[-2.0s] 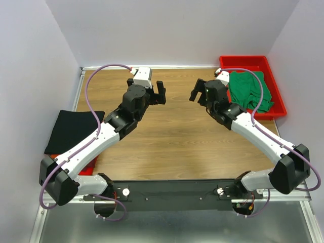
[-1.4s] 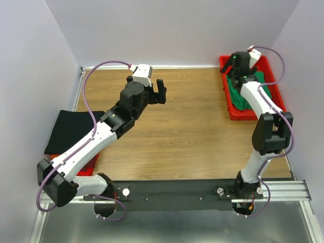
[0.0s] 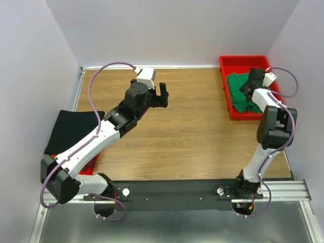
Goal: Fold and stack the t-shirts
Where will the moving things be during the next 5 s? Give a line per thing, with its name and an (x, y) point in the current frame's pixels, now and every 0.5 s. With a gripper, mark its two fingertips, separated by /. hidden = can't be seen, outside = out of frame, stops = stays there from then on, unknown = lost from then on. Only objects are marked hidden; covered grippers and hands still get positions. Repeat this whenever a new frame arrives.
green t-shirt: (249, 92) (249, 92) (248, 91) (221, 71) (183, 78) (183, 109) (184, 110) (184, 110) (184, 108) (184, 106) (190, 106)
robot's left gripper: (150, 91)/(167, 93) (151, 92)/(168, 94) (151, 91)/(167, 93) (140, 86)/(156, 86) (135, 86)/(152, 84) (135, 101)/(150, 98) (133, 107)/(147, 102) (134, 109)/(148, 104) (136, 111)/(148, 106) (140, 120)/(148, 116) (143, 120)/(151, 116)
robot's right gripper: (246, 92)/(256, 100) (244, 101)/(251, 107) (250, 86)/(250, 86) (231, 21)/(231, 21) (209, 28)/(209, 28) (205, 93)/(215, 98) (172, 126)/(182, 126) (178, 128)/(189, 129) (188, 121)/(188, 121) (214, 90)/(214, 90) (219, 79)/(219, 79)

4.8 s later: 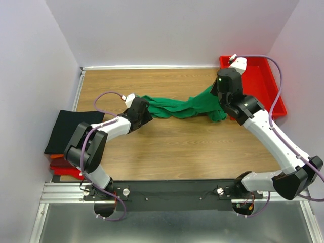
green t-shirt: (186, 106) (193, 105) (198, 106) (199, 107) (200, 107) (200, 107) (191, 106) (174, 103) (158, 105) (161, 55) (164, 29)
robot's left gripper: (142, 121)/(150, 117) (144, 119)/(151, 115) (147, 112)/(150, 111) (154, 113)/(156, 112) (156, 112)/(158, 112) (157, 112)/(157, 112) (138, 102)/(138, 102) (112, 89)/(112, 89) (83, 73)/(83, 73) (110, 45)/(110, 45) (93, 22)/(93, 22)
robot's right gripper: (217, 82)/(217, 82) (226, 74)/(226, 74) (234, 73)/(234, 73) (232, 74)/(232, 74) (232, 74)/(232, 74) (232, 74)/(232, 74) (231, 77)/(231, 77) (235, 81)/(235, 81) (244, 68)/(244, 68) (202, 43)/(202, 43) (230, 15)/(230, 15)

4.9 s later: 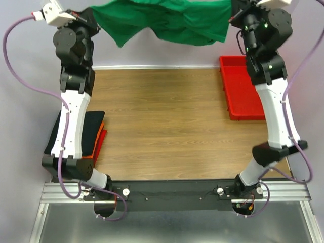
green t-shirt: (164, 18) (165, 74) (166, 118) (165, 117) (164, 113) stops
robot's left gripper: (89, 8)/(89, 8) (115, 105)/(115, 105) (109, 122)/(109, 122) (109, 125)/(109, 125) (106, 122)/(106, 122) (104, 123)/(104, 123) (105, 121)/(105, 121) (100, 121)/(106, 111) (102, 124)/(109, 115) (105, 123)/(112, 115) (106, 123)/(113, 115)
robot's right gripper: (231, 0)/(231, 0) (216, 115)/(216, 115) (217, 132)/(217, 132) (216, 123)/(216, 123) (213, 114)/(213, 114) (214, 109)/(214, 109) (213, 110)/(213, 110) (207, 107)/(217, 112) (211, 125)/(219, 129) (205, 132)/(210, 134) (206, 123)/(206, 123)

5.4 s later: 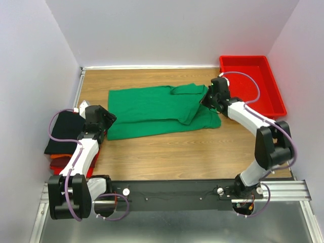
robot's right gripper: (200, 101)/(200, 101) (194, 95)/(194, 95) (190, 92)/(197, 95) (191, 115)/(194, 115) (188, 114)/(191, 115) (183, 107)/(187, 108) (177, 98)/(183, 99) (186, 102)/(192, 103) (186, 115)/(191, 116) (180, 106)/(184, 107) (172, 103)/(182, 104)

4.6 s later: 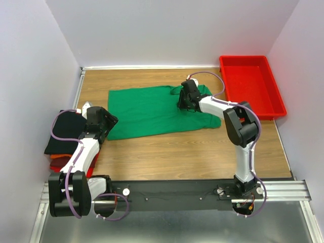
green t-shirt: (163, 110) (163, 110) (163, 110) (164, 113) (165, 116) stops
robot's left gripper: (109, 125)/(116, 117) (110, 124)/(116, 117) (124, 119)/(131, 112) (125, 127)/(132, 120) (123, 135)/(129, 128) (120, 117)/(127, 110) (114, 96)/(121, 89) (111, 97)/(116, 92) (111, 97)/(114, 95) (110, 97)/(114, 94) (108, 94)/(113, 91)
robot's right gripper: (178, 105)/(183, 105) (174, 104)/(185, 105) (195, 107)/(206, 111) (201, 117)/(212, 122) (211, 129)/(223, 135) (208, 109)/(220, 115) (196, 88)/(205, 91) (194, 85)/(203, 87) (194, 86)/(202, 87) (192, 90)/(200, 91) (192, 92)/(199, 93)

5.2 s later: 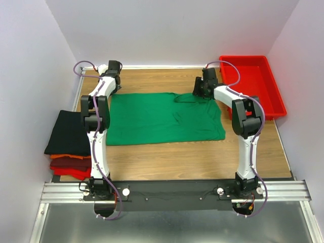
robot's left gripper: (109, 94)/(113, 91) (108, 93)/(113, 90) (109, 92)/(113, 89) (111, 91)/(112, 91) (110, 93)/(113, 91) (110, 94)/(113, 92) (112, 94)/(112, 94) (113, 92)/(113, 92) (115, 85)/(115, 85) (114, 93)/(114, 93) (112, 94)/(112, 94)
robot's right gripper: (193, 93)/(200, 95) (195, 92)/(201, 93) (195, 92)/(199, 92) (197, 92)/(197, 92) (197, 90)/(197, 90) (197, 90)/(197, 90) (197, 89)/(197, 89) (200, 80)/(200, 80) (206, 73)/(206, 73) (210, 81)/(210, 81) (212, 92)/(212, 92)

